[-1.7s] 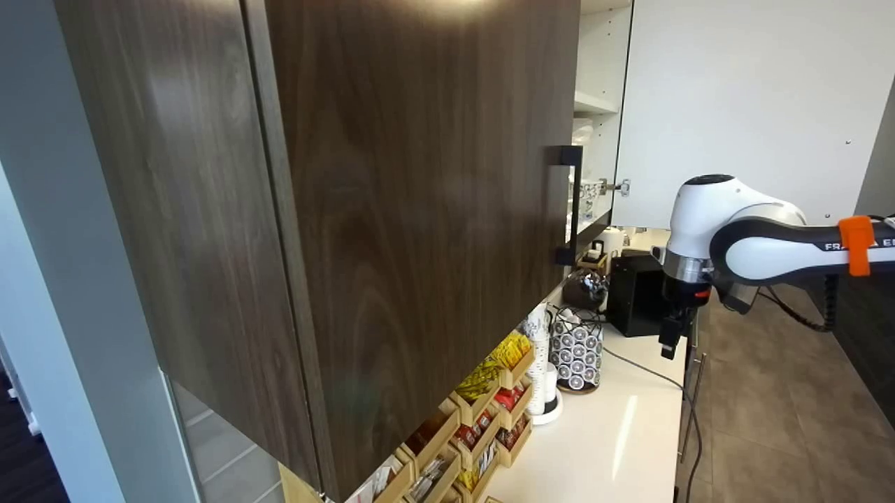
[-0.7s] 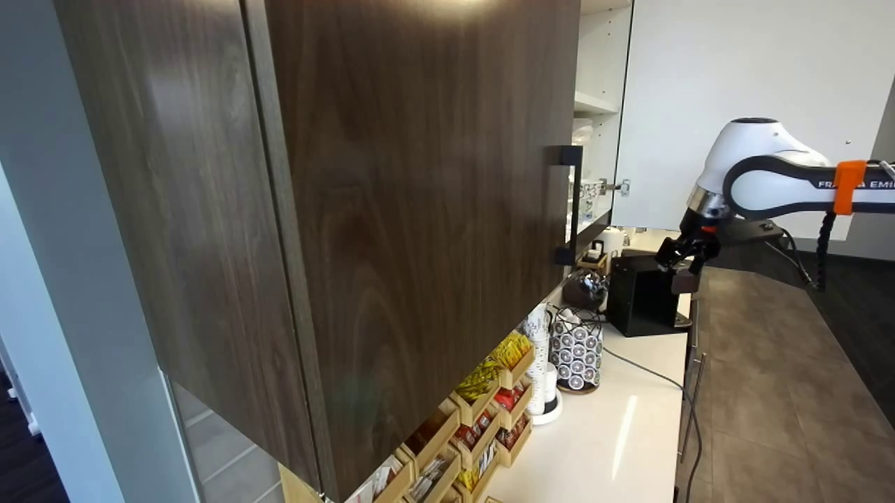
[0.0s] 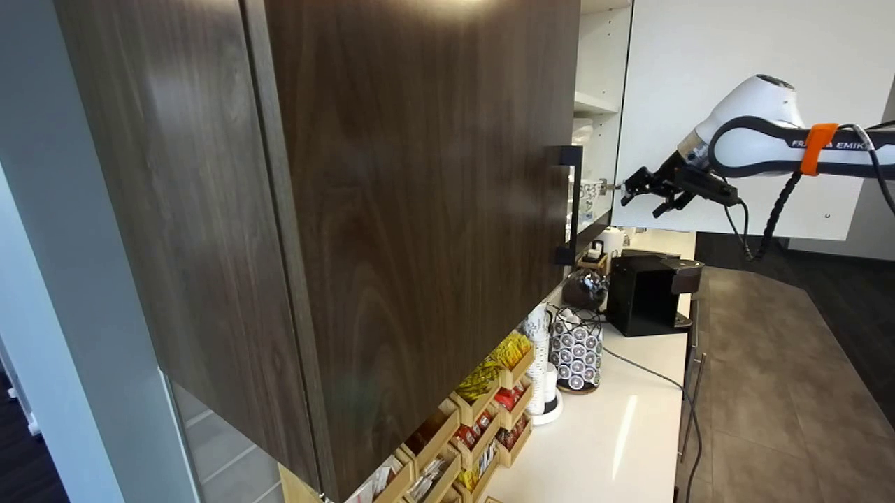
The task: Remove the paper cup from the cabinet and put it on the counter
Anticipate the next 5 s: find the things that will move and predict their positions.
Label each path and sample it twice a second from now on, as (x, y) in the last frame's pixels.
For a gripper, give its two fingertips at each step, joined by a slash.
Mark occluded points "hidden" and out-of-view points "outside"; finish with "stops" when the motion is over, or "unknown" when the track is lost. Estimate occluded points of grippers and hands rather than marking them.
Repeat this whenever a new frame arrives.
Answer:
patterned paper cup: (587, 200) (587, 200) (587, 200) (589, 198) (593, 190) (609, 174) (636, 196) (647, 233) (652, 273) (656, 321) (648, 368)
gripper: (654, 214)/(624, 204) (630, 190)/(604, 176) (617, 187)/(592, 173) (608, 193)/(597, 187) (608, 182)/(607, 182) (627, 162)/(625, 161) (647, 181)/(647, 180) (667, 221)/(666, 220) (663, 236)/(663, 235) (660, 304)/(659, 304) (653, 352)/(652, 352)

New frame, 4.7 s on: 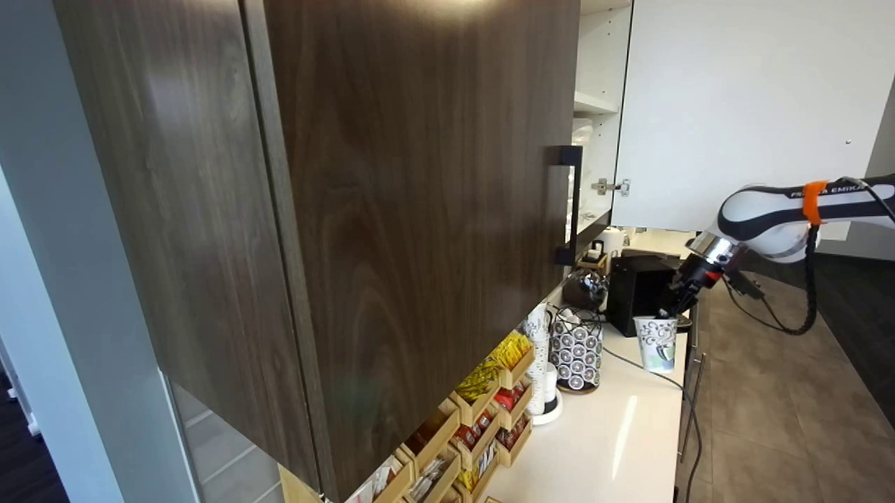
patterned paper cup: (656, 344) (645, 378) (646, 386) (641, 402) (635, 415) (635, 415) (631, 426) (623, 443) (623, 459) (625, 467) (625, 468)
gripper: (659, 324)/(659, 324) (651, 359)/(650, 359) (651, 365)/(650, 365) (645, 383)/(644, 383) (639, 396)/(638, 396) (639, 396)/(638, 396) (636, 408)/(635, 408) (627, 424)/(626, 425) (625, 438)/(625, 439) (631, 448)/(625, 452) (636, 415)/(622, 425)

